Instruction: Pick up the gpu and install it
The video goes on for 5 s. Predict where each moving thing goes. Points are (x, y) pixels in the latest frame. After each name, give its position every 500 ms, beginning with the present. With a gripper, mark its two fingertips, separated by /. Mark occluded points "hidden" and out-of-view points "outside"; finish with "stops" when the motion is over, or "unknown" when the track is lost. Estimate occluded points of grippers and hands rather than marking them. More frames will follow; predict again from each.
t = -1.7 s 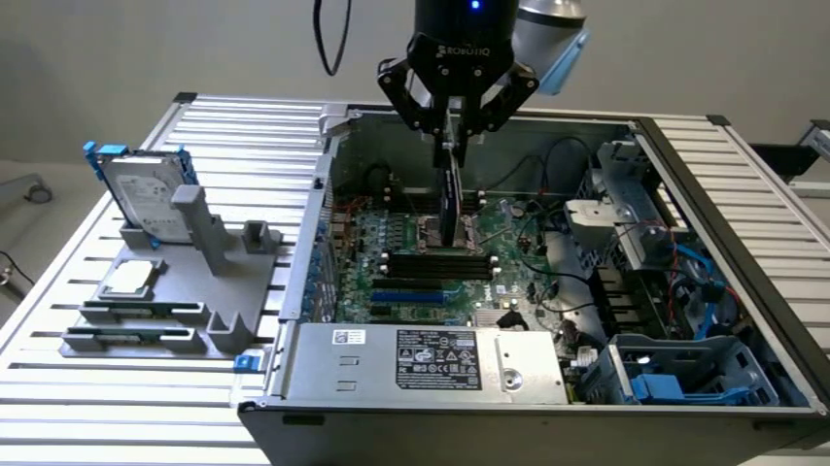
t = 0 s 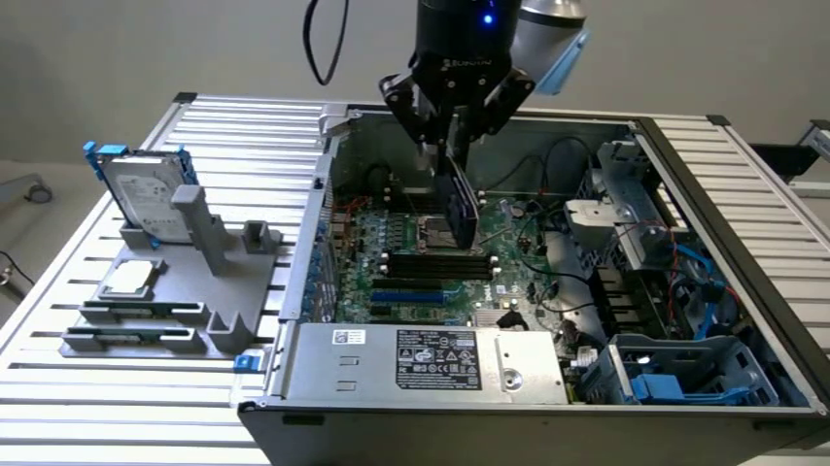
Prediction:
gripper: (454, 166)/(438, 168) (453, 169)/(438, 172) (452, 171)/(438, 176) (451, 174)/(437, 179) (450, 177)/(437, 183) (449, 179)/(437, 186) (447, 182)/(437, 189) (446, 184)/(437, 192) (445, 187)/(438, 196) (444, 191)/(438, 200) (443, 194)/(438, 204)

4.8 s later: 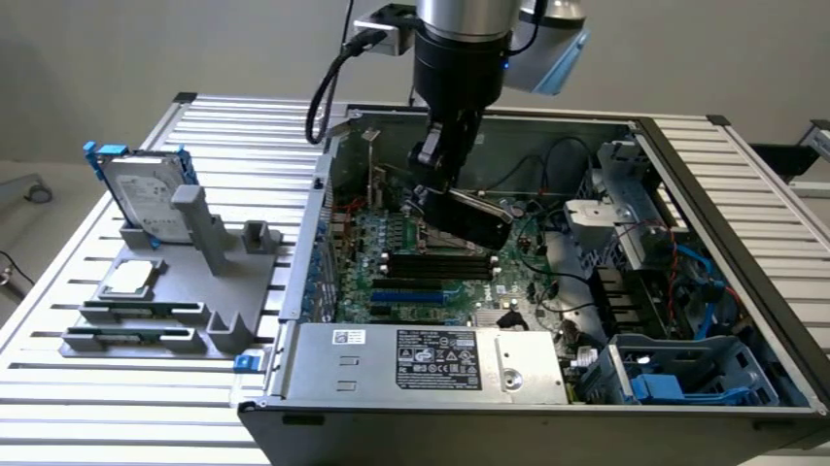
graphics card with black cooler: (444, 208) (442, 211) (441, 213) (440, 216) (439, 219) (438, 222) (437, 226) (433, 230) (427, 237) (424, 243) (421, 250)
gripper: (443, 193)/(438, 202) (442, 196)/(438, 206) (441, 200)/(438, 210) (440, 203)/(438, 213) (438, 206)/(438, 217) (437, 209)/(438, 220) (436, 214)/(438, 224) (432, 217)/(434, 228) (427, 223)/(428, 234) (425, 229)/(426, 240) (420, 238)/(422, 249)

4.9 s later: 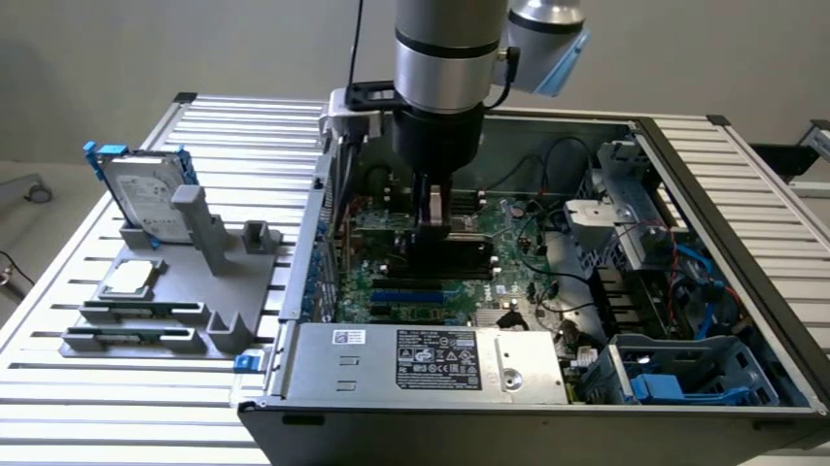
graphics card with black cooler: (421, 249) (417, 254) (412, 259) (409, 262) (408, 264) (408, 266) stops
gripper: (422, 236)/(423, 247) (416, 243)/(418, 255) (413, 246)/(414, 257) (411, 249)/(411, 261) (411, 252)/(411, 263) (411, 253)/(411, 265) (410, 254)/(411, 266) stops

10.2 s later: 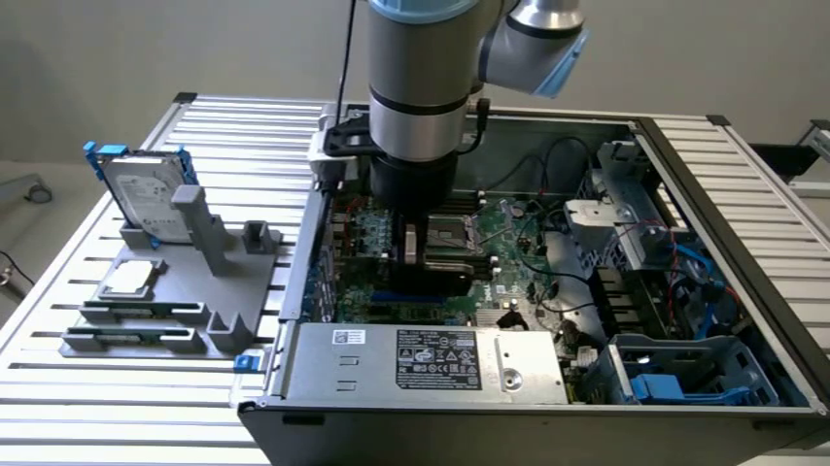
gripper: (406, 264)/(406, 275) (404, 265)/(405, 276) (404, 266)/(404, 277) (403, 267)/(403, 278) (403, 268)/(403, 279) (402, 269)/(402, 280) (402, 268)/(402, 281) (402, 259)/(403, 285) (402, 250)/(403, 275) (403, 240)/(403, 262) (403, 243)/(403, 253)

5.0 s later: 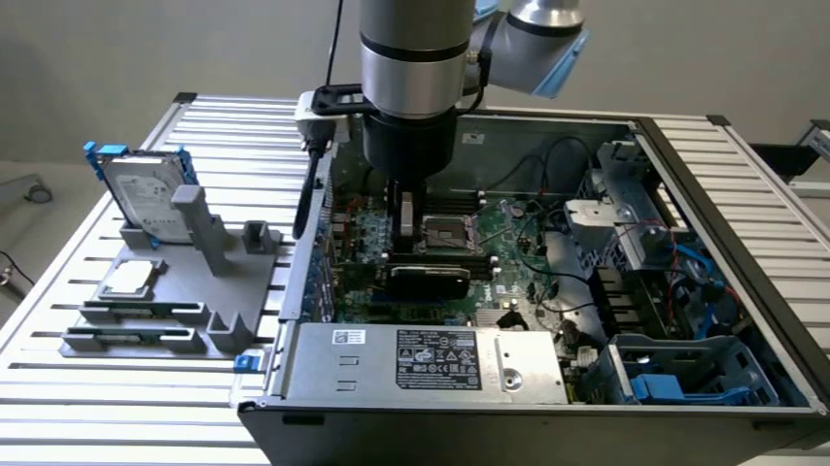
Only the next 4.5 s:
gripper: (403, 243)/(403, 253) (403, 247)/(403, 248) (403, 247)/(403, 248) (403, 247)/(403, 248) (404, 245)/(404, 246) (403, 250)/(403, 250) (402, 255)/(402, 256) stops

